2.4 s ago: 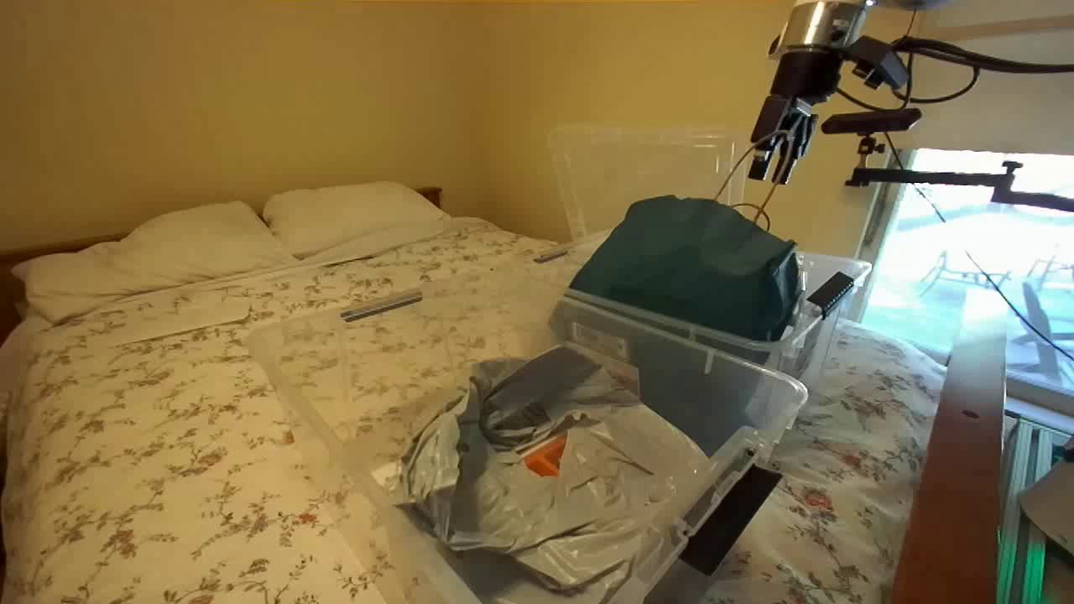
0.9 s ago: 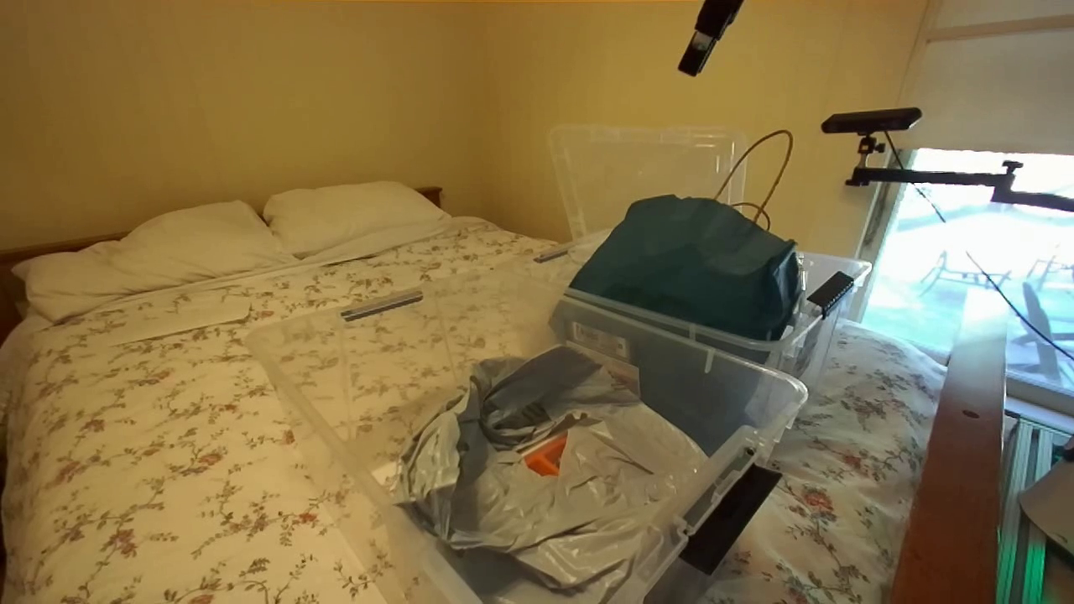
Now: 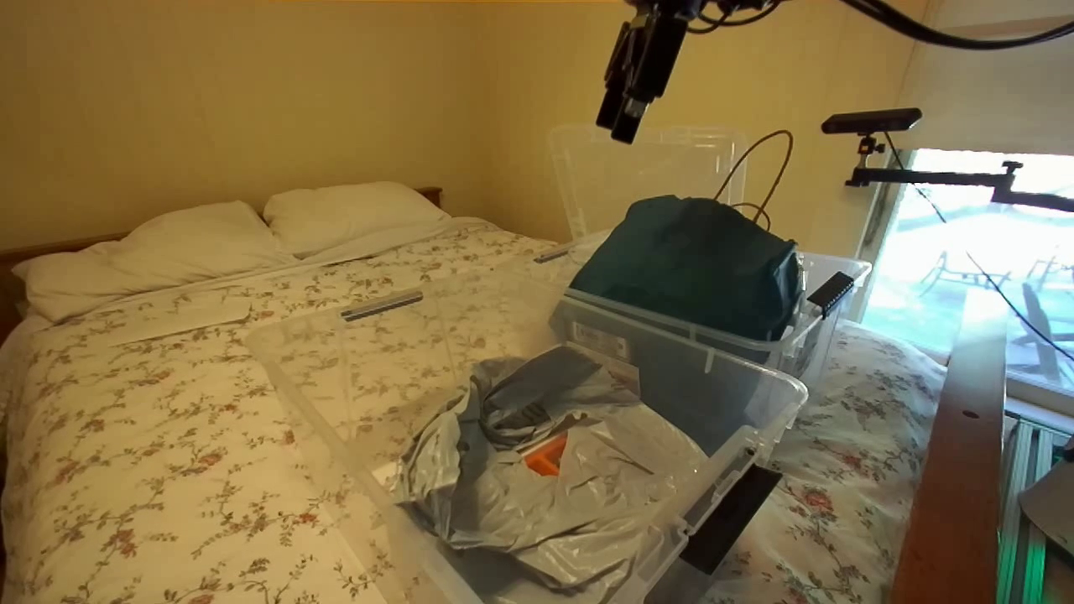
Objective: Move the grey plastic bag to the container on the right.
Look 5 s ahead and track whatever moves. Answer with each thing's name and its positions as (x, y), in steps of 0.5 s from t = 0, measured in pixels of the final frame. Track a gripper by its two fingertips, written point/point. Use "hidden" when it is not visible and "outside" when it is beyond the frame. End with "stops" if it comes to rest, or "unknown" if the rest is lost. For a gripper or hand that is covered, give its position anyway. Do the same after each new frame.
grey plastic bag: (547, 473) (547, 473) (547, 473) (547, 473) (547, 478) (543, 473) (544, 473) (544, 473) (547, 475) (547, 475) (543, 442)
gripper: (603, 129)/(617, 142) (545, 237)/(557, 255) (518, 263)/(536, 281) (495, 341)/(525, 367) (461, 423)/(509, 449) (439, 387)/(492, 409) (426, 331)/(479, 355) (452, 388)/(505, 409) (483, 429)/(529, 442) (488, 437)/(504, 442) (481, 405)/(482, 405)

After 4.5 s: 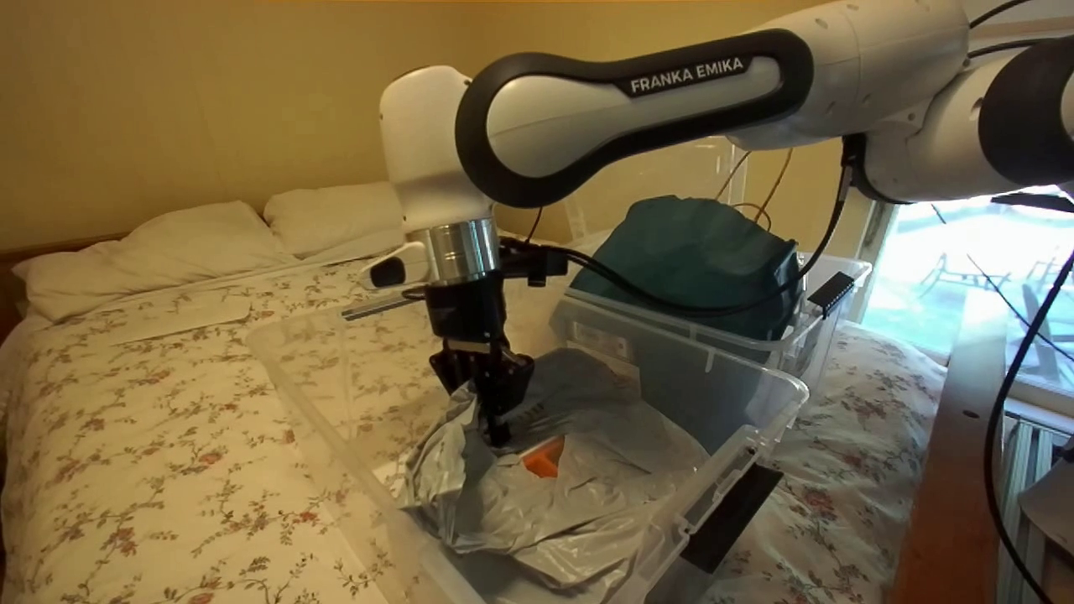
grey plastic bag: (547, 475) (543, 440) (539, 409) (498, 345) (495, 238) (502, 239) (522, 183) (614, 115) (777, 97) (845, 97) (779, 131)
gripper: (489, 437)/(503, 441) (479, 399)/(480, 399) (467, 287)/(467, 287) (452, 253)/(452, 253) (471, 105)/(471, 106) (489, 134)/(489, 134) (521, 73)/(520, 73) outside outside outside outside

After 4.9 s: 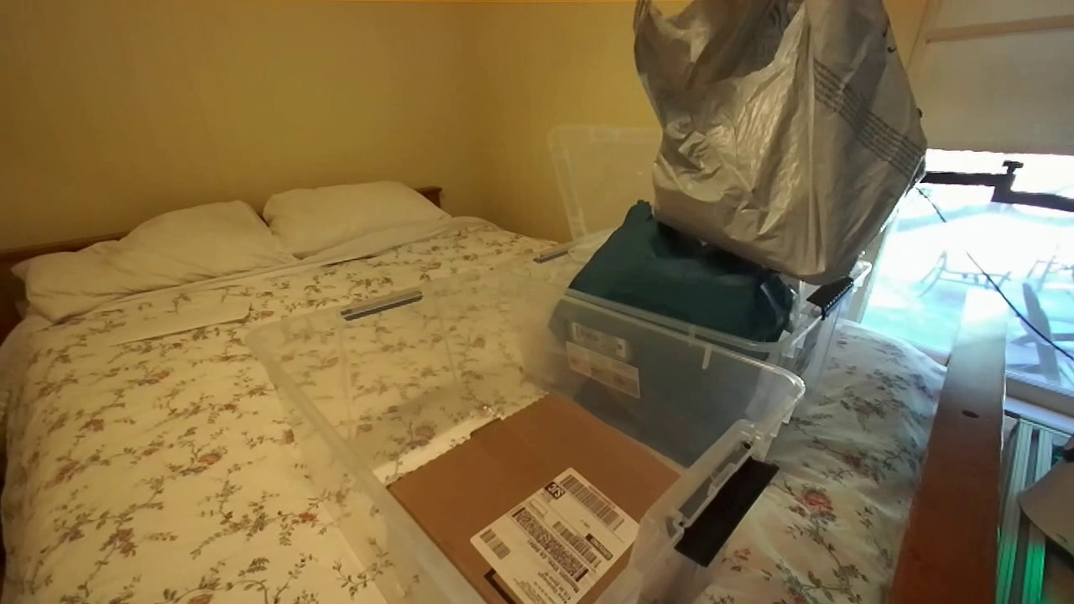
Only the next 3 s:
grey plastic bag: (780, 128) (768, 156) (755, 180) (765, 195) (777, 215) (779, 214) (772, 204)
gripper: outside (766, 46)/(765, 47) (747, 87)/(746, 87) (746, 148)/(745, 148) (778, 210)/(777, 210) (787, 204)/(772, 212) (848, 70)/(795, 79)

